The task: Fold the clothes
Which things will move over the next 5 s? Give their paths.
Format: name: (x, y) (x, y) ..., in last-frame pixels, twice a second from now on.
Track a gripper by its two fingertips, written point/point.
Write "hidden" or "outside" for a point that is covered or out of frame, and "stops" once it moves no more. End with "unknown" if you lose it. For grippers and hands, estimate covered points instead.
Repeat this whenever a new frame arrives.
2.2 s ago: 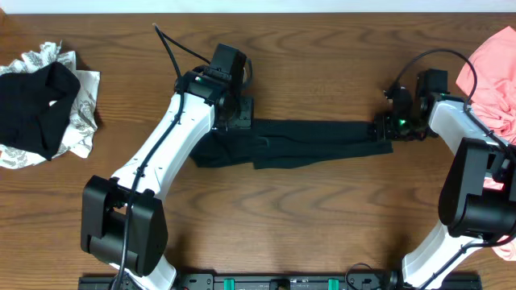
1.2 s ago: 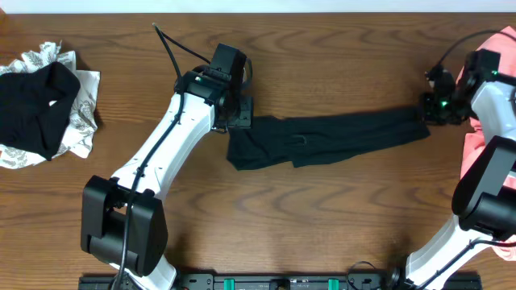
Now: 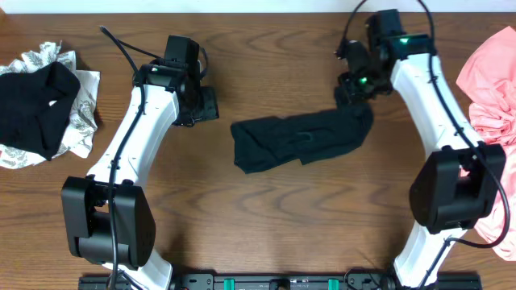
black garment: (302, 136) (295, 138) (291, 139) (289, 142) stops
robot's left gripper: (195, 112)/(214, 109) (195, 113)/(214, 110) (195, 113)/(214, 110) (195, 114)/(214, 111) (195, 114)/(214, 111) (195, 114)/(214, 111) (187, 125)/(219, 119) (187, 129)/(219, 122) (191, 133)/(222, 125) (209, 148)/(236, 138) (220, 156)/(247, 146)
robot's right gripper: (344, 96)/(344, 96) (321, 102)/(321, 102) (315, 107)/(315, 107) (303, 125)/(321, 119) (311, 121)/(316, 119) (311, 136)/(317, 133) (301, 123)/(314, 118) (289, 132)/(295, 129) (284, 126)/(289, 123) (299, 129)/(299, 129) (302, 135)/(302, 135)

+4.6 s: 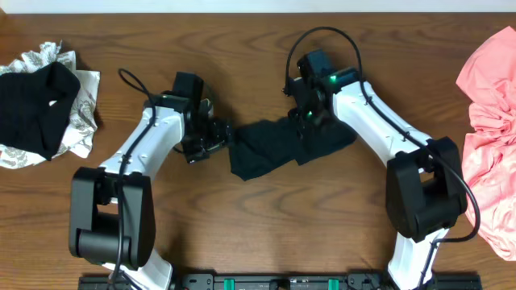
black garment: (289, 142) (288, 143) (286, 145) (286, 145) (285, 144) (276, 139) (273, 132) (277, 131) (284, 132) (290, 132) (299, 136)
robot's left gripper: (210, 152)/(237, 141) (221, 156)/(247, 145) (228, 155)/(255, 144) (230, 161)/(257, 150) (237, 163)/(238, 162) (227, 146)/(228, 146) (222, 122)/(223, 122) (243, 124)/(243, 124) (253, 121)/(253, 121) (272, 121)/(273, 121) (289, 126)/(290, 127)
robot's right gripper: (300, 129)/(300, 129) (302, 136)/(302, 136) (297, 139)/(297, 139) (296, 139)/(296, 139) (295, 137)/(295, 137) (282, 130)/(282, 130) (266, 115)/(266, 115) (322, 103)/(322, 103) (337, 116)/(337, 116) (329, 122)/(329, 122) (328, 125)/(328, 125)

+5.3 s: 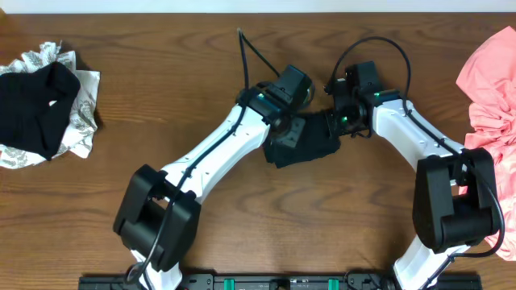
robot's left gripper: (289, 131)/(290, 131) (300, 127)/(301, 128) (302, 130)/(303, 131) (305, 128)/(313, 133) (308, 123)/(317, 128) (294, 109)/(304, 114) (280, 102)/(295, 108) (290, 110)/(305, 115) (301, 126)/(316, 131) (301, 116)/(321, 125) (294, 118)/(317, 127)
robot's right gripper: (328, 126)/(328, 126) (326, 133)/(326, 133) (324, 133)/(324, 133) (322, 134)/(322, 134) (327, 131)/(327, 131) (339, 129)/(339, 129) (339, 129)/(340, 129) (339, 129)/(340, 129) (338, 129)/(341, 129) (325, 131)/(357, 126) (341, 123)/(377, 119)

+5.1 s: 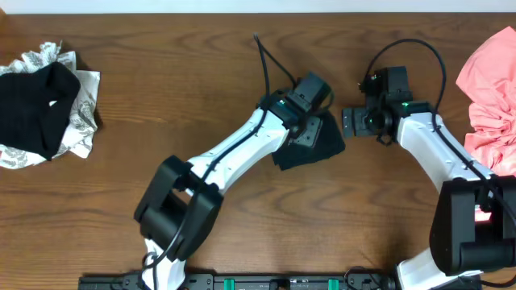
black garment: (306, 137) (307, 138) (306, 138) (305, 135) (304, 132) (303, 131) (301, 129) (288, 117) (276, 105) (240, 83) (161, 49)
robot's left gripper: (291, 123)/(314, 132) (289, 140)/(311, 148) (286, 124)/(309, 136) (296, 136)/(313, 157) (301, 138)/(319, 167) (305, 145)/(322, 174) (306, 151)/(310, 157) (302, 150)/(302, 151) (274, 113)/(274, 114) (236, 92)/(237, 93) (160, 38)/(160, 38)
robot's right gripper: (346, 123)/(382, 120) (350, 123)/(387, 121) (360, 126)/(397, 128) (386, 127)/(423, 137) stops

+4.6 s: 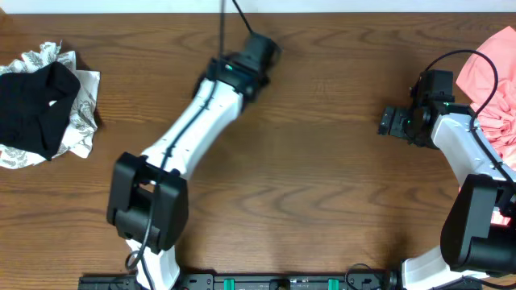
black garment: (232, 78) (143, 42) (44, 63) (20, 76) (23, 87) (25, 86) (30, 83) (26, 89) (23, 96) (25, 99) (28, 104)
robot's left gripper: (225, 81)/(226, 82) (136, 32)/(137, 32) (3, 29)/(4, 29) outside outside outside/(12, 90) (15, 76)/(46, 84) outside outside outside outside

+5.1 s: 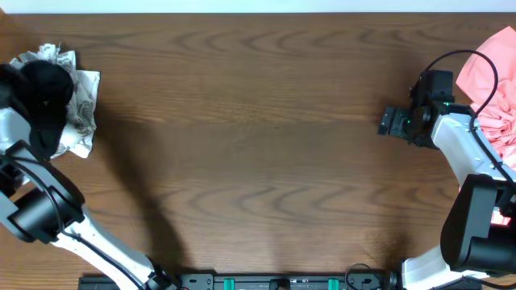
robot's left gripper: outside (17, 83)/(18, 82) (6, 77)/(7, 76) outside outside outside stops

